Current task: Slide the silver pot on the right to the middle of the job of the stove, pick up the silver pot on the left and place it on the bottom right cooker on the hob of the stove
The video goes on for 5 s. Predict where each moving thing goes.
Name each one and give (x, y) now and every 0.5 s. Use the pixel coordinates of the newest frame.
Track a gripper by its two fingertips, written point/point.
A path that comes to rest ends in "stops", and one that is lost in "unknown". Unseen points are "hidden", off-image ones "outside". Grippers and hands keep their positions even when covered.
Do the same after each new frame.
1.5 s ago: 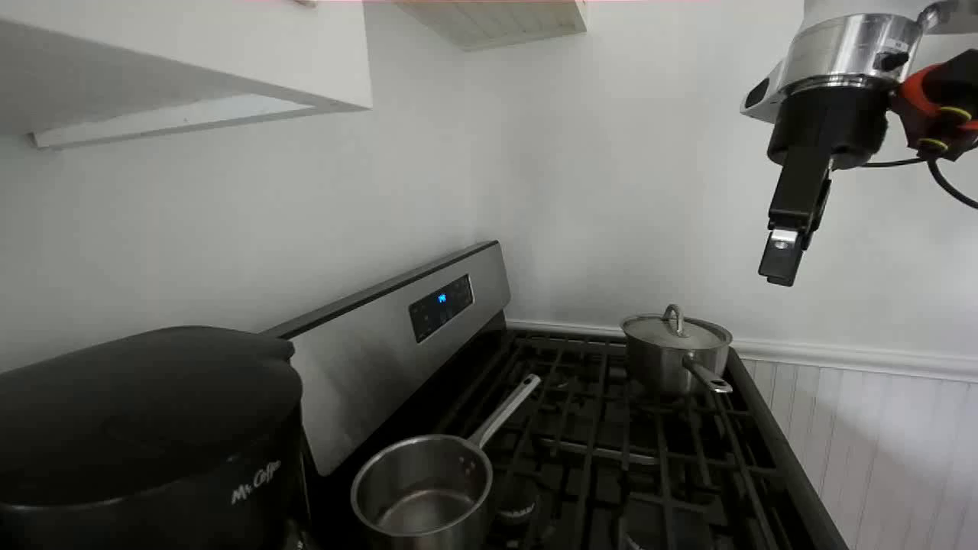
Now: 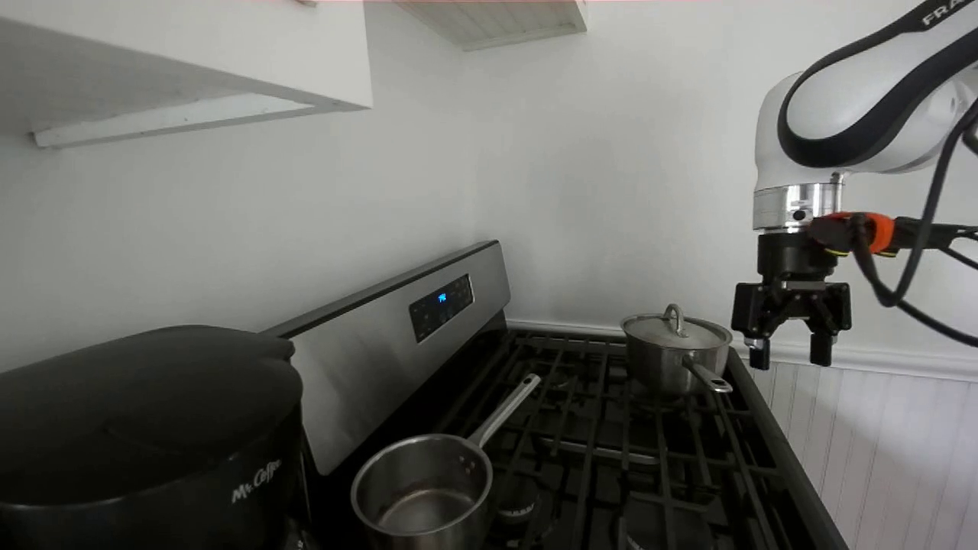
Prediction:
silver pot with lid: (677, 354) (677, 354) (677, 354) (677, 354) (677, 354) (673, 355) (659, 359) (636, 366) (614, 373) (612, 379) (612, 384)
gripper: (817, 364)/(760, 369) (766, 363)/(705, 365) (750, 370)/(691, 372) (732, 384)/(699, 385) (729, 384)/(701, 385) (724, 385)/(704, 386) (705, 391)/(686, 392) (690, 397)/(672, 399) (678, 398)/(660, 400) (683, 407)/(665, 410) (689, 420)/(670, 425)

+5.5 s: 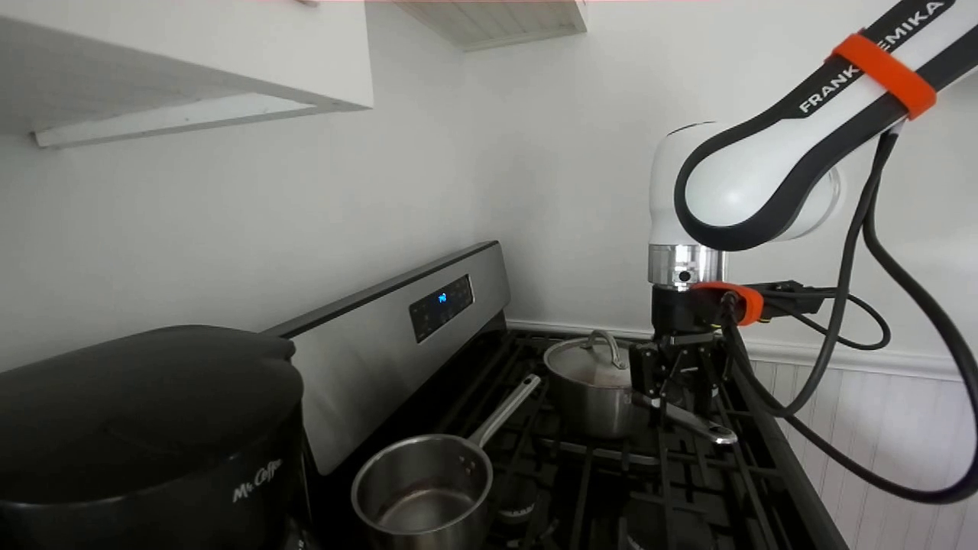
silver saucepan without lid: (431, 486) (431, 486) (431, 486) (431, 486) (431, 486) (431, 486) (431, 486) (437, 481) (445, 445) (484, 388) (536, 337)
gripper: (699, 413)/(659, 422) (684, 345)/(629, 350) (624, 355)/(564, 355) (609, 373)/(548, 374) (570, 426)/(506, 431) (526, 460)/(459, 463) (501, 484)/(465, 486) (487, 487)/(484, 487) (495, 452)/(492, 452) (514, 390)/(511, 390) (584, 338)/(581, 337)

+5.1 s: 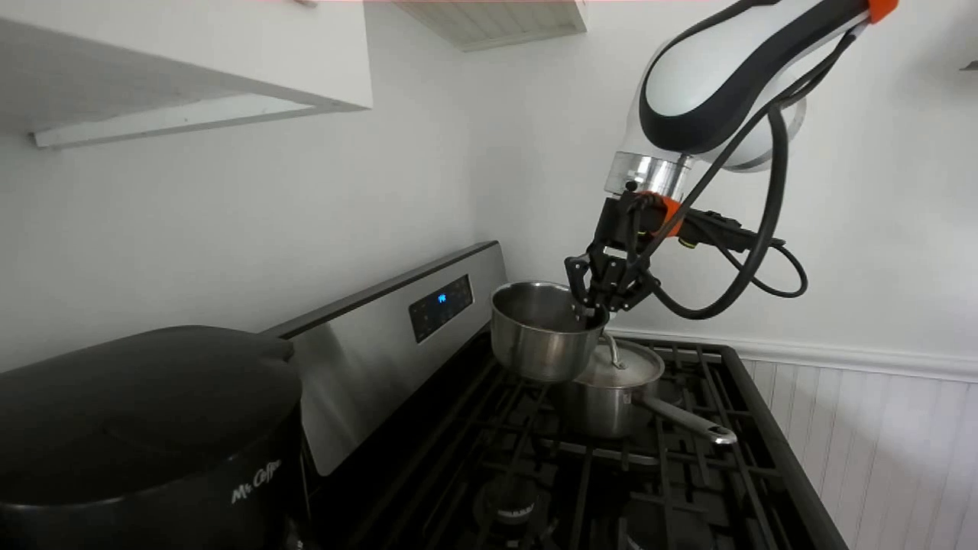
silver saucepan without lid: (552, 328) (569, 335) (596, 299) (630, 302) (665, 304) (699, 307) (723, 323) (710, 329) (696, 342) (685, 354) (689, 356)
gripper: (593, 333)/(590, 332) (608, 343)/(605, 343) (632, 310)/(629, 309) (673, 303)/(669, 302) (728, 307)/(725, 306) (734, 323)/(731, 322) (763, 337)/(760, 336) (741, 344)/(738, 342) (720, 357)/(717, 356) (714, 367)/(711, 366) (722, 359)/(695, 350)

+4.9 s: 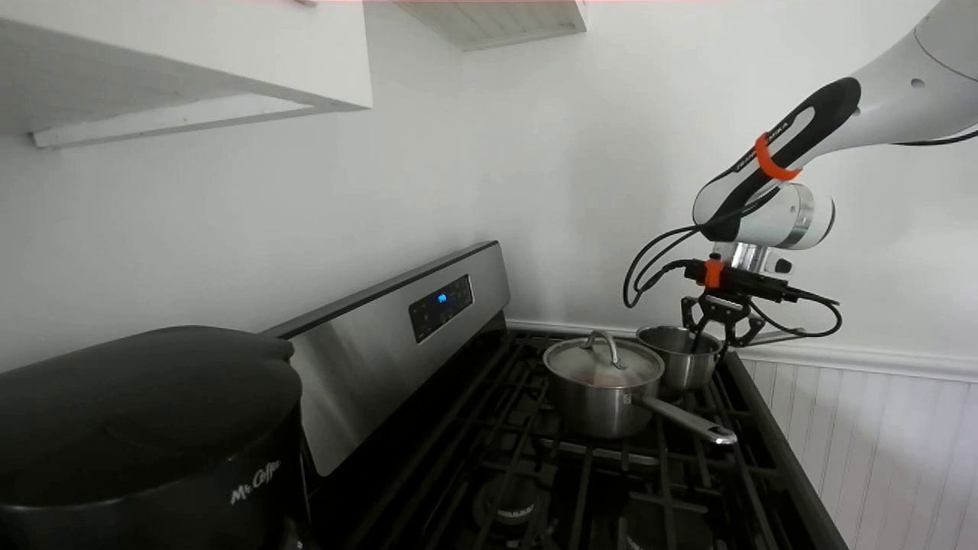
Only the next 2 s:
gripper: (721, 362)/(697, 353) (735, 335)/(689, 318) (737, 322)/(689, 306) (751, 273)/(701, 268) (745, 244)/(698, 245)

